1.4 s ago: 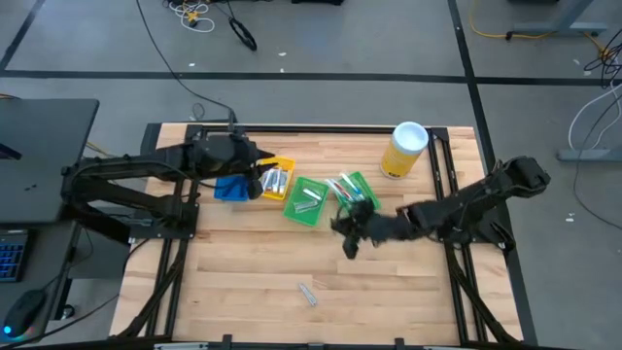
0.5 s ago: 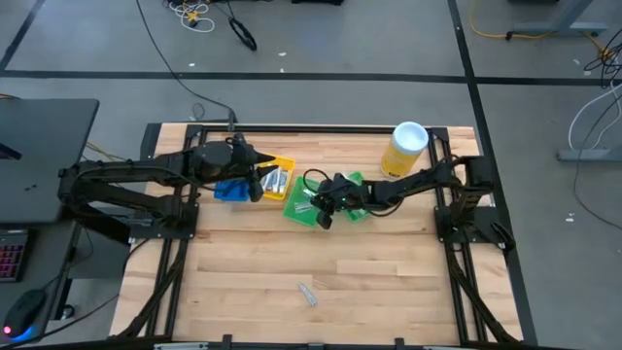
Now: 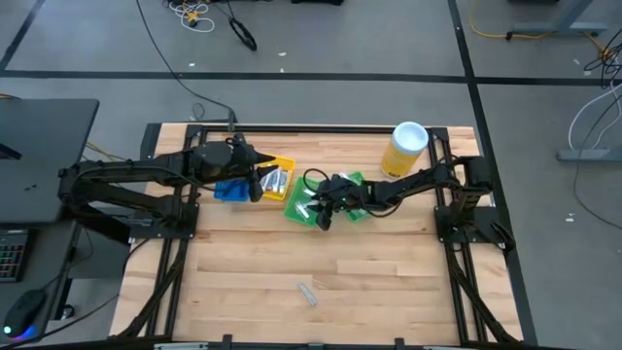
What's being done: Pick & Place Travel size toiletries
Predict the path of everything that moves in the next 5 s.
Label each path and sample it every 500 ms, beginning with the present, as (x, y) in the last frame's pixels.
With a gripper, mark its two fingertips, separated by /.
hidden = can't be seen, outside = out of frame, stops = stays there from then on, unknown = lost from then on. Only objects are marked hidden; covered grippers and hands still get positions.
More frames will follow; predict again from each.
robot's left gripper: (275, 158)/(278, 165) (287, 196)/(286, 204) (305, 260)/(300, 268) (311, 291)/(307, 298) (313, 295)/(306, 307) (313, 291)/(306, 302) (313, 289)/(307, 300) (312, 293)/(308, 300) (313, 289)/(312, 291) (307, 253)/(306, 255) (306, 207)/(306, 209)
robot's right gripper: (307, 207)/(311, 199) (307, 207)/(310, 197) (319, 225)/(322, 214) (327, 246)/(331, 234) (330, 254)/(333, 242) (330, 255)/(333, 242) (330, 255)/(333, 242) (330, 255)/(333, 242) (330, 255)/(333, 242) (345, 260)/(349, 248) (348, 261)/(352, 250)

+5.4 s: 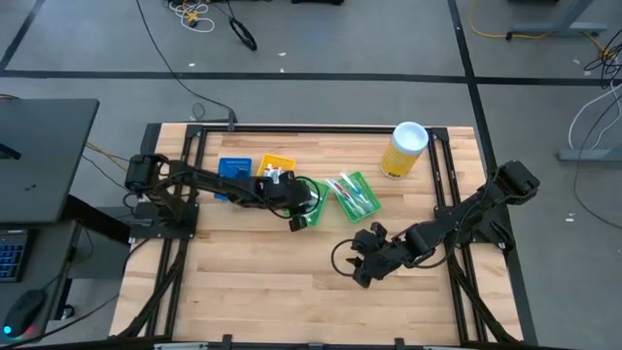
robot's left gripper: (309, 199)/(311, 206) (310, 192)/(313, 201) (279, 163)/(279, 165) (232, 155)/(233, 156) (214, 172)/(214, 173) (227, 180)/(227, 180) (238, 188)/(238, 188) (240, 190)/(240, 190) (240, 181)/(240, 183) stops
robot's right gripper: (347, 261)/(351, 249) (341, 249)/(346, 238) (349, 212)/(350, 210) (384, 187)/(384, 186) (398, 200)/(398, 199) (409, 201)/(409, 200) (404, 205)/(404, 204) (398, 215)/(398, 214) (394, 228)/(394, 227) (392, 218)/(392, 217) (392, 217)/(392, 216)

